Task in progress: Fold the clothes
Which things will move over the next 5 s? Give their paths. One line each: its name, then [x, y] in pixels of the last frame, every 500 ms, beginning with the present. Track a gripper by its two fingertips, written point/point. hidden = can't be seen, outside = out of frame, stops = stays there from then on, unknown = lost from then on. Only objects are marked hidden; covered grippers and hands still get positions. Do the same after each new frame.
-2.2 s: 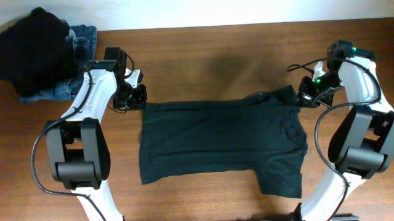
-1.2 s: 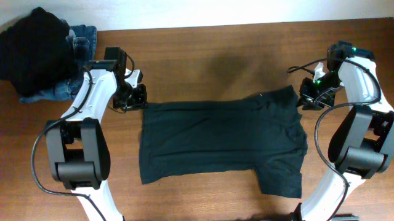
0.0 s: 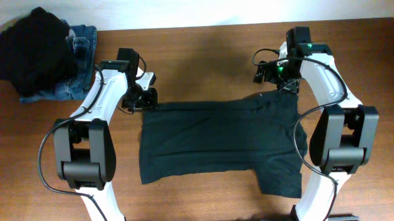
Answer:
robot's right gripper: [255, 80]/[279, 88] [251, 82]/[274, 90] [247, 84]/[271, 91] stops

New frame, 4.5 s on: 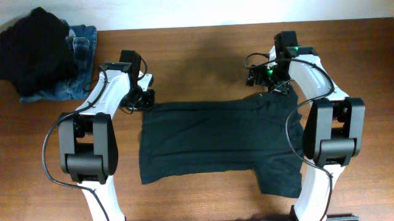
robot's left gripper: [143, 109]/[150, 109] [143, 109]/[151, 109] [145, 110]/[152, 110] [150, 113]/[150, 113] [149, 118]/[149, 118] [147, 118]/[147, 118] [144, 121]/[144, 121] [142, 114]/[149, 114] [147, 115]/[151, 115] [145, 117]/[152, 116] [147, 119]/[152, 118]

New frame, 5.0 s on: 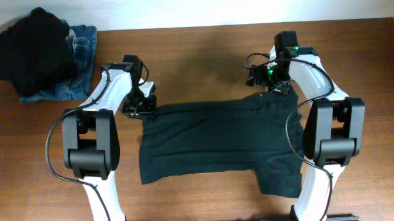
robot's left gripper: [147, 119]/[152, 118] [150, 119]/[150, 119] [145, 129]/[145, 129] [140, 125]/[140, 125] [140, 117]/[140, 117] [139, 125]/[139, 125] [136, 126]/[143, 125] [138, 124]/[151, 123] [156, 118]/[159, 118] [158, 122]/[158, 122] [158, 122]/[158, 122]
robot's right gripper: [247, 83]/[271, 90] [247, 83]/[271, 90] [247, 83]/[271, 90] [247, 83]/[271, 90] [247, 86]/[271, 93] [247, 86]/[271, 93] [247, 86]/[271, 93] [247, 86]/[271, 93] [249, 89]/[273, 96] [257, 94]/[282, 103] [268, 99]/[275, 101]

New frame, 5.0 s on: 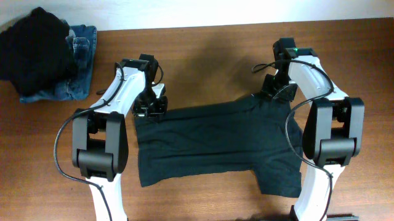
dark green T-shirt: [226, 142] [226, 142] [226, 142] [227, 139] [229, 136] [230, 133] stops
robot's left gripper: [158, 122]/[158, 122] [159, 122]/[159, 122] [160, 125]/[160, 125] [165, 116]/[165, 116] [166, 108]/[166, 108] [165, 104]/[165, 104] [156, 98]/[156, 98] [141, 99]/[163, 100] [138, 104]/[163, 105] [136, 115]/[160, 117] [131, 132]/[156, 133]
robot's right gripper: [268, 99]/[275, 101] [273, 104]/[274, 104] [280, 102]/[280, 102] [284, 102]/[284, 102] [298, 101]/[298, 101] [299, 100]/[299, 100] [315, 86]/[315, 86] [308, 88]/[320, 93] [274, 97]/[302, 104] [274, 111]/[306, 115] [272, 125]/[305, 130]

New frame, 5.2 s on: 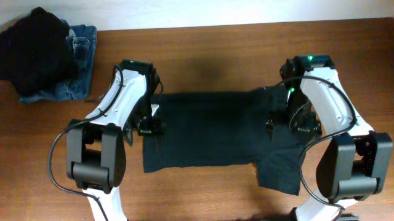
robot's left gripper: [133, 145]/[158, 147] [136, 159]/[161, 160] [143, 169]/[165, 169] [146, 167]/[167, 166] [145, 169]/[167, 168] [145, 169]/[167, 168] [145, 169]/[167, 168] [146, 169]/[166, 168] [156, 169]/[156, 169] [155, 160]/[155, 160] [157, 147]/[157, 147]
robot's right gripper: [272, 138]/[304, 144] [273, 161]/[305, 170] [270, 158]/[301, 170] [270, 158]/[300, 173] [265, 172]/[291, 189] [268, 177]/[292, 197] [269, 179]/[291, 202] [275, 184]/[279, 189] [279, 192]/[279, 192] [296, 171]/[296, 171] [295, 157]/[295, 158]

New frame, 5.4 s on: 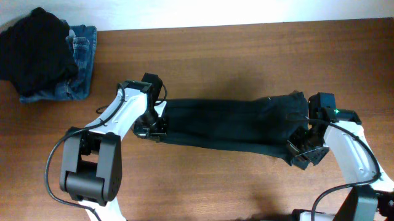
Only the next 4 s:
robot's left gripper: [159, 139]/[159, 139] [159, 133]/[159, 133] [160, 126]/[160, 126] [160, 125]/[160, 125] [158, 123]/[159, 123] [157, 121]/[159, 121] [150, 120]/[155, 120] [139, 119]/[145, 119] [145, 114]/[150, 114]
robot's right gripper: [294, 154]/[295, 155] [294, 143]/[295, 143] [294, 137]/[294, 137] [294, 127]/[294, 127] [290, 129]/[290, 129] [291, 128]/[291, 128] [288, 125]/[296, 131] [293, 118]/[311, 130] [286, 98]/[310, 113]

